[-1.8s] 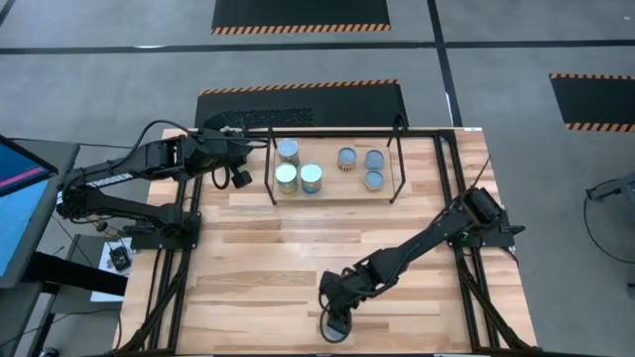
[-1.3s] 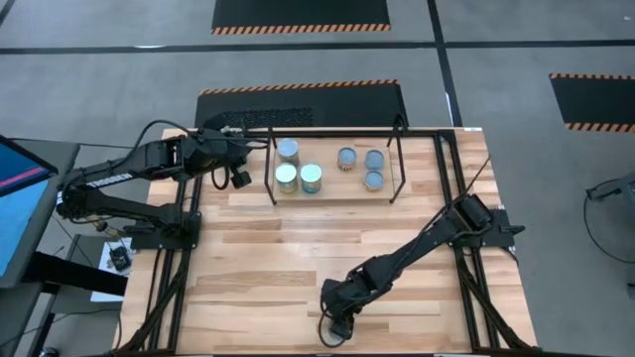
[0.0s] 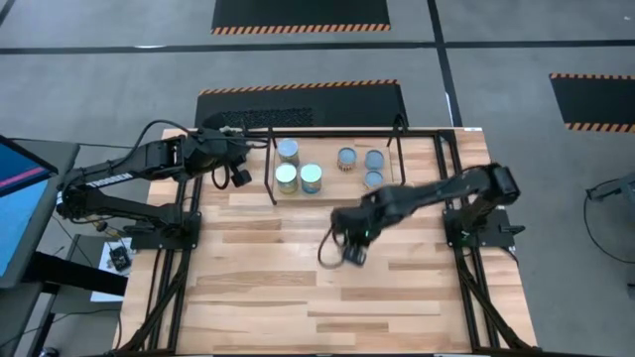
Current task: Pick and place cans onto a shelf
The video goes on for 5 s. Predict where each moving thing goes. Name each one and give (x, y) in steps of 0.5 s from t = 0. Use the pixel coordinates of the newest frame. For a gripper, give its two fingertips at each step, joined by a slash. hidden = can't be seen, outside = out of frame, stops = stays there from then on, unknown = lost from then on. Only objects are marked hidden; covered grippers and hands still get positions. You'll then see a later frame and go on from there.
short can with pale label: (353, 254) (350, 188) (347, 186) stops
robot's right gripper: (354, 246)/(354, 245) (354, 182)/(354, 182) (352, 181)/(352, 180) (349, 178)/(351, 176) (348, 176)/(350, 173) (346, 169)/(349, 166) (370, 189)/(372, 185) (376, 167)/(377, 164) (375, 156)/(375, 155) (369, 153)/(369, 152) (372, 158)/(372, 157)

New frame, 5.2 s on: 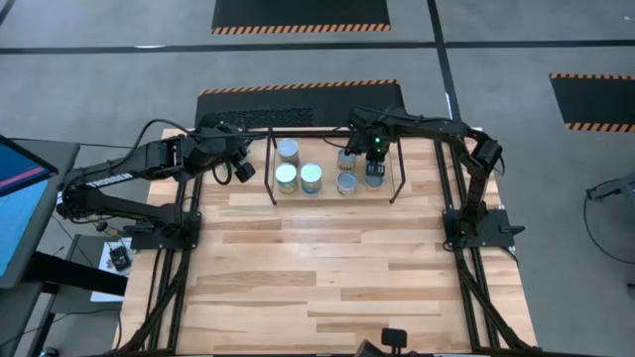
robot's right gripper: (371, 160)/(372, 159) (368, 161)/(368, 160) (368, 153)/(368, 152) (380, 152)/(380, 151) (374, 156)/(374, 155) (384, 155)/(384, 154) (388, 159)/(388, 158) (385, 159)/(385, 158) (372, 159)/(372, 158) (369, 160)/(369, 159) (366, 160)/(366, 159)

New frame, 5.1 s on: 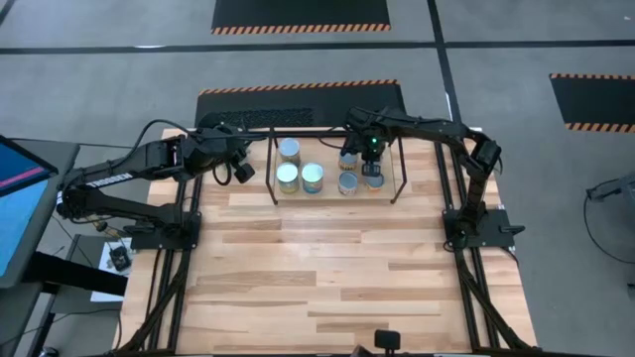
robot's left gripper: (249, 136)/(252, 140) (249, 136)/(252, 140) (249, 136)/(252, 140) (244, 141)/(247, 146) (250, 162)/(252, 167) (251, 170)/(252, 175) (263, 189)/(263, 194) (268, 198)/(268, 203) (269, 199)/(269, 204) (270, 202)/(270, 206) (263, 194)/(263, 199)
robot's right gripper: (366, 160)/(366, 159) (369, 160)/(369, 159) (377, 155)/(378, 154) (366, 181)/(366, 179) (358, 205)/(358, 203) (348, 213)/(348, 211) (346, 224)/(346, 222) (344, 227)/(343, 225) (345, 232)/(345, 230) (346, 229)/(346, 227) (343, 209)/(343, 207)

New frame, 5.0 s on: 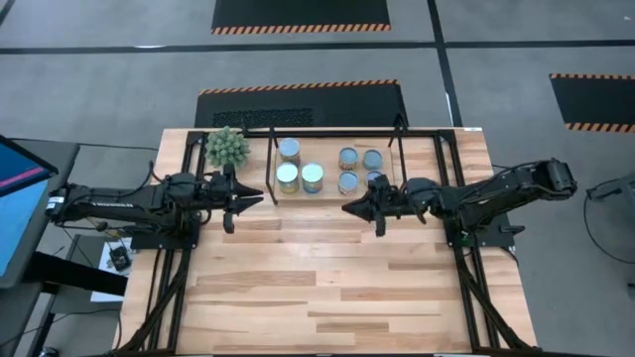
robot's left gripper: (263, 194)/(263, 199) (262, 186)/(263, 191) (260, 182)/(261, 186) (254, 178)/(255, 182) stops
robot's right gripper: (343, 209)/(343, 207) (342, 184)/(342, 183) (325, 149)/(326, 147) (301, 158)/(301, 156) (298, 164)/(298, 163) (299, 170)/(299, 169) (302, 172)/(302, 171) (308, 175)/(308, 173) (310, 174)/(310, 173) (310, 170)/(311, 169) (333, 173)/(334, 171)

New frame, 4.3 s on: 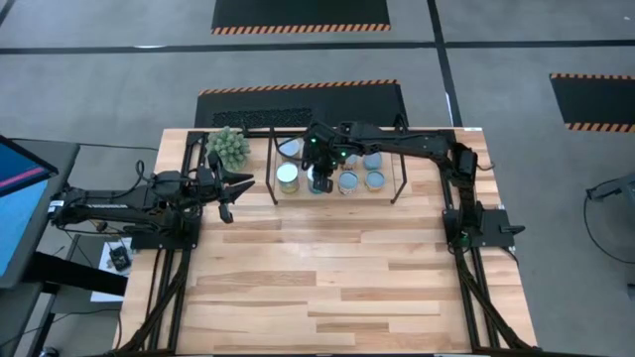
robot's left gripper: (254, 177)/(255, 182) (254, 177)/(255, 182) (254, 180)/(255, 184) (255, 185)/(255, 189) (255, 191)/(256, 195) (250, 191)/(251, 194) (244, 185)/(245, 189) (244, 185)/(245, 188) (241, 181)/(241, 185) (244, 182)/(244, 186) (263, 191)/(264, 195)
robot's right gripper: (312, 172)/(312, 171) (313, 164)/(313, 163) (347, 192)/(348, 190) (353, 207)/(352, 205) (365, 212)/(365, 211) (368, 211)/(367, 210) (375, 204)/(374, 202) (383, 192)/(382, 190) (395, 168)/(395, 166) (396, 178)/(396, 176) (392, 187)/(392, 186)

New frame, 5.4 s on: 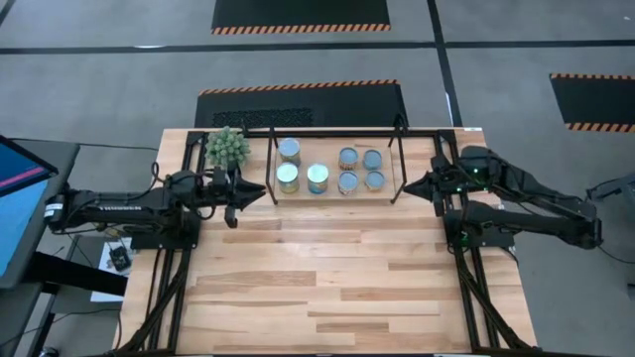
robot's left gripper: (266, 189)/(266, 193) (266, 189)/(266, 193) (266, 181)/(266, 184) (258, 168)/(260, 171) (262, 171)/(264, 173) (272, 168)/(274, 171) (272, 174)/(274, 177) (275, 195)/(276, 198) (284, 194)/(285, 197) (283, 188)/(284, 191) (284, 186)/(285, 190)

